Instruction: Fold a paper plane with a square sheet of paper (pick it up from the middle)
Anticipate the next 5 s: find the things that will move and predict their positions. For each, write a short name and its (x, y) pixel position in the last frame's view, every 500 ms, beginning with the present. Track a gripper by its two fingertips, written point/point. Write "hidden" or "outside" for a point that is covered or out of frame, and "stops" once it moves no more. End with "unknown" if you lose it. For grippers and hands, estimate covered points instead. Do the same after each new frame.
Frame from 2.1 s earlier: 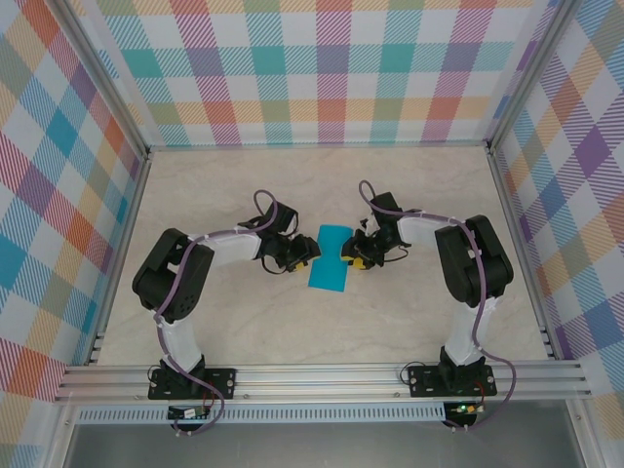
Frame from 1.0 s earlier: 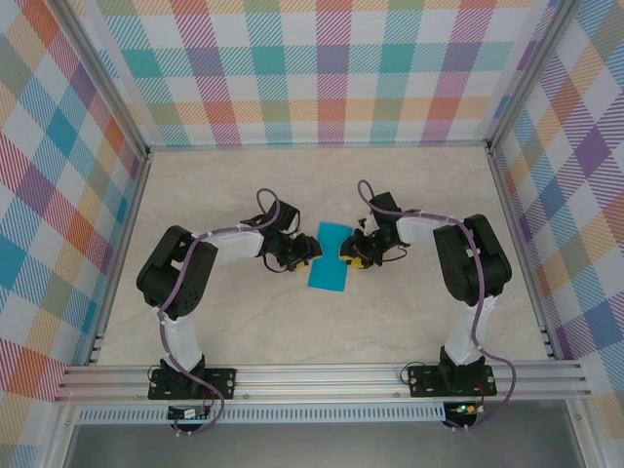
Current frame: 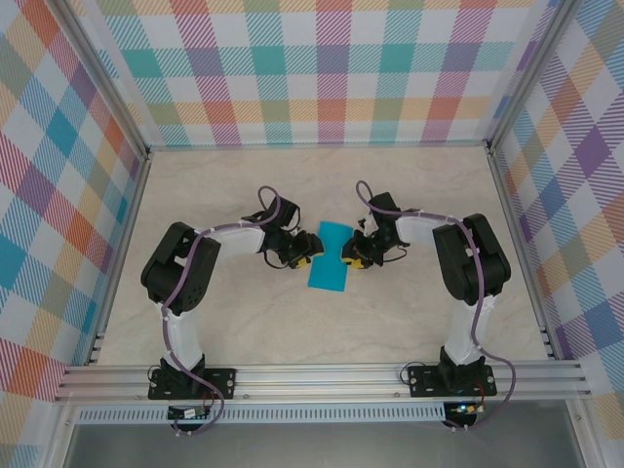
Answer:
robot's left gripper: (311, 261)/(322, 254) (309, 265)/(320, 258) (309, 273)/(321, 266) (307, 280)/(320, 273) (312, 277)/(324, 271) (319, 264)/(331, 255) (321, 257)/(330, 250) (322, 257)/(327, 253) (323, 257)/(325, 255) stops
robot's right gripper: (342, 261)/(348, 264) (343, 261)/(347, 264) (342, 261)/(347, 264) (342, 261)/(347, 264) (342, 261)/(347, 264) (342, 261)/(347, 264) (341, 259)/(347, 264) (343, 253)/(355, 260) (351, 246)/(362, 251) (344, 260)/(357, 263) (332, 273)/(346, 271)

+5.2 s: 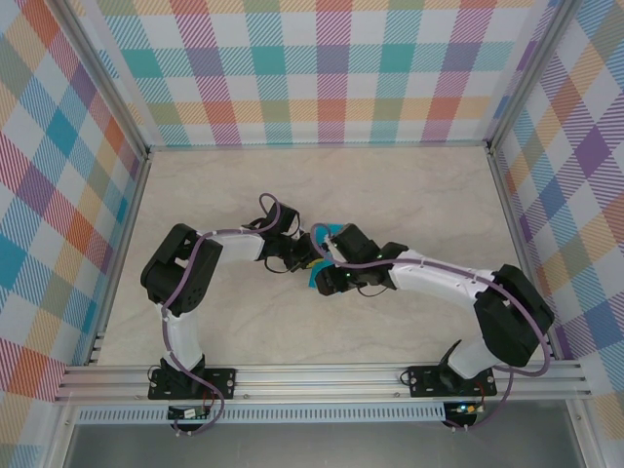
robot's left gripper: (321, 260)/(323, 259) (320, 261)/(322, 260) (321, 260)/(322, 259) (310, 259)/(320, 252) (301, 257)/(305, 254) (314, 277)/(317, 275) (313, 280)/(315, 280) (305, 279)/(307, 278) stops
robot's right gripper: (321, 284)/(336, 278) (307, 290)/(325, 278) (318, 279)/(327, 273) (326, 273)/(326, 273) (334, 267)/(334, 267) (335, 265)/(335, 265) (340, 269)/(340, 269) (335, 263)/(335, 263) (334, 268)/(335, 268) stops

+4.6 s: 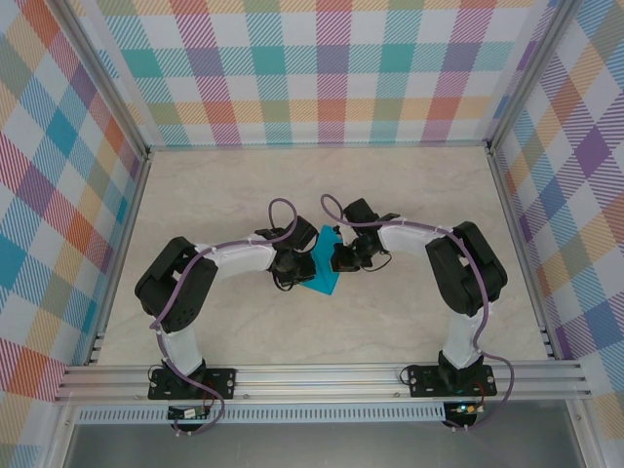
robot's left gripper: (305, 279)/(308, 278) (305, 279)/(308, 278) (305, 279)/(309, 278) (312, 262)/(312, 262) (323, 256)/(323, 256) (322, 262)/(322, 262) stops
robot's right gripper: (334, 269)/(335, 269) (334, 269)/(335, 269) (335, 270)/(336, 270) (335, 270)/(336, 270) (335, 270)/(335, 270) (334, 270)/(336, 270) (335, 258)/(345, 258) (324, 271)/(324, 271) (323, 276)/(323, 276) stops

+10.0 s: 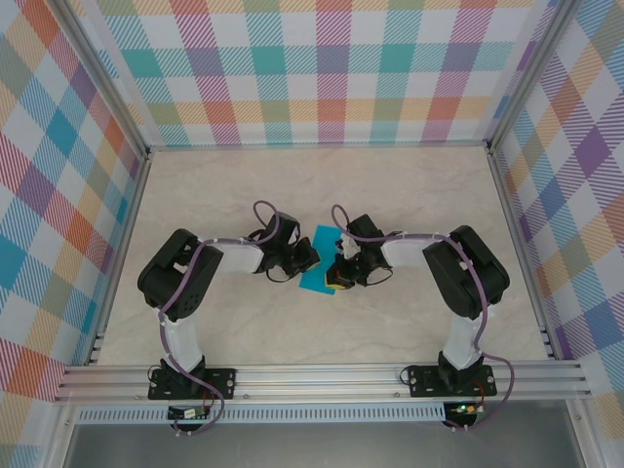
robot's left gripper: (318, 261)/(318, 261) (309, 254)/(309, 254) (305, 245)/(305, 245) (315, 257)/(315, 257) stops
robot's right gripper: (327, 286)/(327, 286) (326, 286)/(326, 286) (326, 285)/(326, 285) (326, 285)/(326, 285) (318, 269)/(319, 269) (325, 282)/(326, 283) (330, 291)/(332, 292) (333, 296)/(336, 297) (335, 268)/(345, 274) (334, 268)/(342, 273) (331, 266)/(339, 271)

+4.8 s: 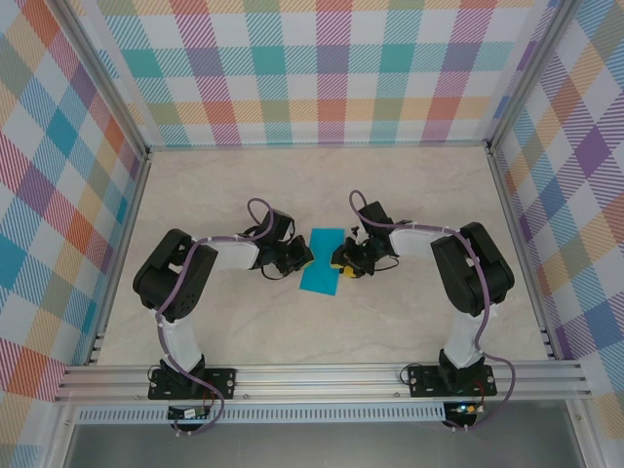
turquoise folded paper: (323, 261) (323, 261) (321, 258) (330, 247) (334, 235) (343, 237) (345, 248) (331, 267) (319, 271) stops
robot's left gripper: (313, 261)/(313, 261) (311, 256)/(314, 254) (304, 256)/(308, 254) (280, 249)/(285, 245) (276, 252)/(281, 249) (276, 255)/(281, 251) (257, 263)/(263, 259) (231, 276)/(239, 270) (253, 277)/(261, 271) (265, 269)/(274, 261) (288, 257)/(295, 253)
robot's right gripper: (331, 266)/(339, 271) (328, 261)/(336, 267) (325, 261)/(330, 264) (332, 250)/(332, 250) (336, 236)/(336, 236) (337, 235)/(337, 236) (355, 235)/(356, 235) (299, 273)/(312, 271) (315, 267)/(319, 268) (311, 282)/(314, 283) (307, 279)/(312, 282)

